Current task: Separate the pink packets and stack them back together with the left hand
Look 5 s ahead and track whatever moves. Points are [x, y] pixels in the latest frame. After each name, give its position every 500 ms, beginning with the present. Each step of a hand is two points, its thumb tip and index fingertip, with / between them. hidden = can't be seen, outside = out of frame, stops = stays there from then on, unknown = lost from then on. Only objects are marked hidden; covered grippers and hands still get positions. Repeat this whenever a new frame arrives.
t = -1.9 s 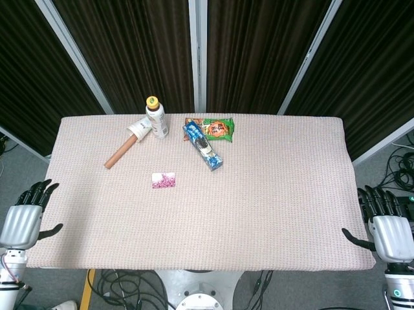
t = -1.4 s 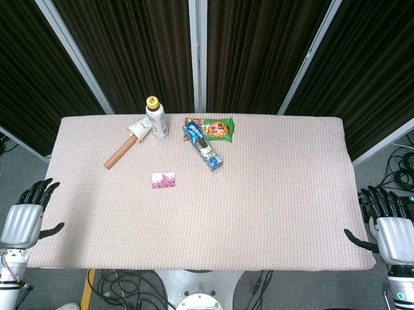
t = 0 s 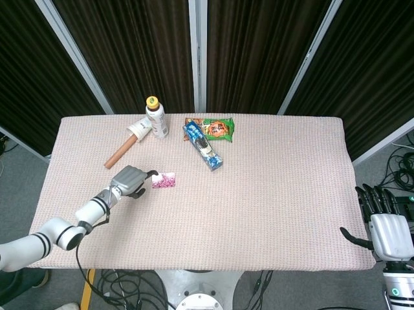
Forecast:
pink patterned packet: [164, 180] [164, 180] [163, 184] [164, 198] [164, 201] stops
pink patterned packet: hidden hidden hidden [164, 181] [164, 181] [163, 182] [152, 184] [142, 186] [138, 187] stops
left robot hand: [144, 189]/[158, 174] [148, 188]/[160, 175] [147, 193]/[160, 181] [148, 205]/[161, 194] [154, 196]/[167, 182] [152, 193]/[165, 179] [143, 195]/[156, 181] [144, 191]/[155, 176] [150, 186]/[159, 169] [156, 187]/[165, 169] [159, 189]/[166, 174]
right robot hand: [340, 227]/[356, 187] [342, 227]/[357, 187] [344, 228]/[360, 188] [345, 229]/[361, 189] [346, 229]/[363, 189] [347, 229]/[365, 189] [348, 229]/[365, 189] [349, 229]/[367, 189] [351, 229]/[369, 189] [352, 228]/[371, 189] [353, 228]/[373, 189]

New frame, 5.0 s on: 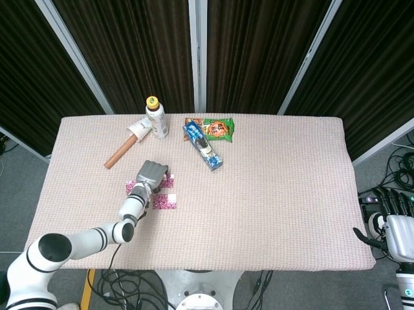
pink patterned packet: [163, 180] [163, 181] [163, 182] [163, 193] [164, 201] stops
left robot hand: [159, 189]/[166, 174] [159, 189]/[166, 174] [159, 190]/[165, 175] [157, 201]/[164, 185] [159, 209]/[166, 193] [161, 209]/[167, 193] [162, 210]/[168, 193] [156, 205]/[162, 185] [140, 194]/[144, 172] [136, 196]/[139, 176] [136, 196]/[140, 178]

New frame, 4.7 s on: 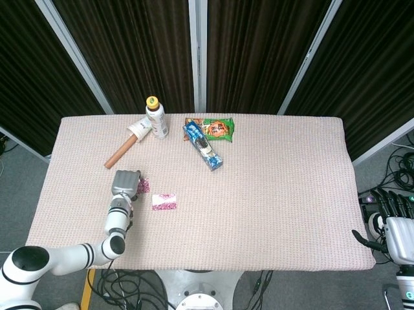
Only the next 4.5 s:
pink patterned packet: [138, 187] [138, 187] [149, 187] [163, 197] [167, 201] stops
left robot hand: [136, 197]/[140, 178] [136, 196]/[140, 179] [144, 196]/[148, 179] [158, 205]/[163, 188] [163, 210]/[169, 193] [163, 210]/[169, 192] [162, 210]/[168, 192] [162, 211]/[168, 192] [154, 200]/[158, 179] [140, 183]/[142, 160]
right robot hand: [352, 230]/[371, 191] [352, 231]/[371, 191] [352, 230]/[372, 191] [354, 230]/[373, 191] [356, 231]/[375, 191] [357, 231]/[377, 192] stops

